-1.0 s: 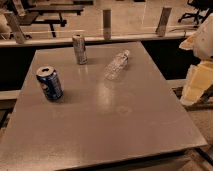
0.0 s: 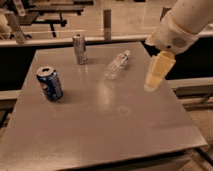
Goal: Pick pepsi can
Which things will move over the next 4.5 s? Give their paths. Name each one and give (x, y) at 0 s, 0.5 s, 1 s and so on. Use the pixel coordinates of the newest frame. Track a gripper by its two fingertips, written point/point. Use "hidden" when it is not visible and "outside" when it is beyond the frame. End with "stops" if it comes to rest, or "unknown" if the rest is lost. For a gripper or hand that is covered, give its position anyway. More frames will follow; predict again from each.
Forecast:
blue pepsi can: (50, 83) (50, 83) (50, 83) (50, 83) (50, 83) (50, 83) (50, 83) (50, 83) (50, 80) (50, 71)
robot gripper: (148, 89)/(147, 42) (123, 88)/(123, 43) (97, 88)/(99, 44) (75, 88)/(79, 45) (60, 90)/(66, 49) (49, 92)/(56, 52) (45, 94)/(52, 54) (43, 92)/(49, 59) (43, 86)/(46, 68) (43, 76)/(46, 59)

